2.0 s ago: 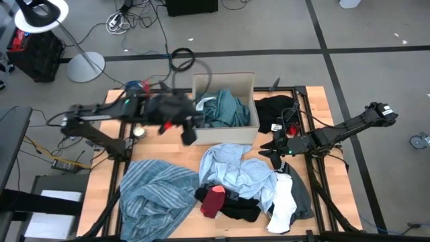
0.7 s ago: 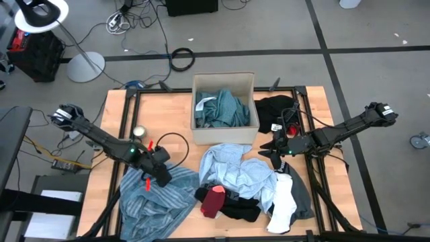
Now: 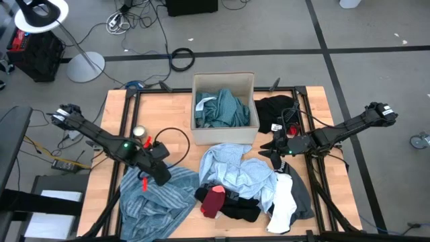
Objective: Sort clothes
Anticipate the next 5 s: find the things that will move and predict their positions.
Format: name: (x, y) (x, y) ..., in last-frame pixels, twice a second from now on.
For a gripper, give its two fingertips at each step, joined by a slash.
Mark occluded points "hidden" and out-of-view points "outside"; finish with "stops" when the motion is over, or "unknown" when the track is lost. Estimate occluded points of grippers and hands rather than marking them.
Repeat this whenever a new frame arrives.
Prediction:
blue striped shirt: (157, 198) (157, 198) (157, 195) (158, 192) (159, 189) (166, 169) (189, 124) (198, 116) (198, 124) stops
robot's left gripper: (167, 166)/(168, 167) (166, 165)/(169, 171) (163, 168)/(167, 173) (159, 169)/(159, 169) (163, 142)/(163, 142) (174, 98)/(174, 98) (191, 44)/(191, 44) (210, 73)/(210, 73) (229, 103)/(231, 106) (225, 108)/(228, 112) (212, 95)/(215, 100)

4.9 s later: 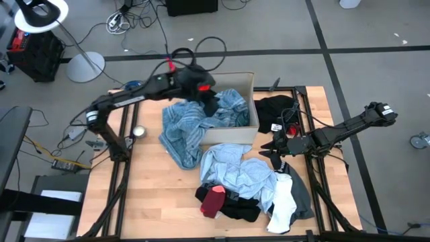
robot's left gripper: (216, 93)/(220, 98) (191, 115)/(194, 120) (181, 129)/(184, 134) (177, 136)/(178, 137) (190, 115)/(190, 115) (200, 92)/(200, 92) (179, 107)/(179, 107) (175, 122)/(177, 126) (171, 132)/(175, 137) (173, 141)/(173, 142) (185, 122)/(185, 122)

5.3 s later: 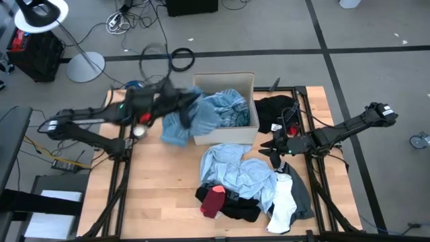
blue striped shirt: (203, 115) (214, 99) (210, 108) (209, 110) (209, 111) (208, 111) (209, 111) (210, 111) (212, 110) (215, 108) (219, 107)
robot's left gripper: (200, 92)/(200, 92) (241, 49)/(241, 49) (233, 93)/(233, 94) (223, 110)/(226, 114) (226, 101)/(229, 106) (199, 99)/(202, 105) (173, 113)/(176, 118) (173, 112)/(177, 117) (183, 114)/(183, 114) (200, 85)/(200, 85) (247, 68)/(247, 68)

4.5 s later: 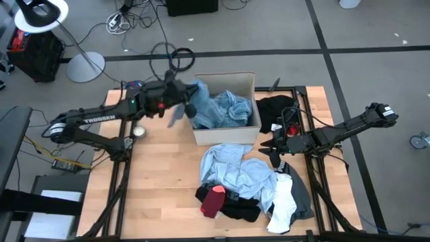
robot's left gripper: (200, 85)/(200, 85) (247, 68)/(247, 68) (232, 90)/(232, 90) (219, 108)/(220, 109) (226, 103)/(228, 105) (221, 98)/(223, 101) (196, 115)/(197, 119) (183, 128)/(184, 131) (185, 135)/(185, 138) (185, 142)/(185, 146) (185, 143)/(185, 147)
robot's right gripper: (259, 150)/(261, 145) (259, 150)/(261, 145) (259, 150)/(261, 145) (259, 150)/(261, 145) (259, 150)/(261, 145) (260, 150)/(262, 145) (264, 148)/(266, 143) (264, 148)/(266, 142) (268, 127)/(273, 123) (278, 122)/(284, 120) (275, 122)/(276, 122)

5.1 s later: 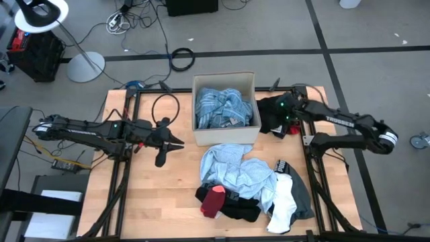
black underwear: (274, 114) (281, 109) (263, 95) (239, 94) (221, 105) (211, 101) (217, 98) stops
robot's right gripper: (277, 119)/(277, 119) (288, 87)/(288, 87) (257, 64)/(257, 64) (219, 67)/(220, 67) (216, 100)/(218, 97) (202, 111)/(208, 104) (208, 97)/(214, 89) (251, 79)/(259, 69) (277, 109)/(286, 105) (276, 129)/(284, 128) (279, 127)/(287, 127)

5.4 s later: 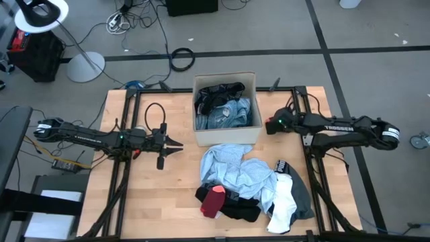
dark red sock: (282, 125) (270, 109) (250, 107) (247, 113) (249, 119) stops
white sock: (283, 202) (283, 202) (283, 202) (283, 202) (283, 202) (283, 202) (283, 202) (283, 202) (276, 175) (270, 149) (259, 123)
white sock: (282, 206) (282, 206) (282, 206) (282, 206) (282, 206) (282, 206) (282, 206) (282, 206) (278, 196) (274, 186) (270, 178)
robot's right gripper: (276, 124)/(277, 124) (273, 94)/(273, 94) (246, 101)/(247, 100) (246, 107)/(251, 102) (254, 138)/(257, 131) (275, 164)/(279, 160) (290, 181)/(294, 178) (288, 181)/(289, 181) (293, 169)/(293, 169) (282, 142)/(282, 142) (262, 108)/(262, 108)

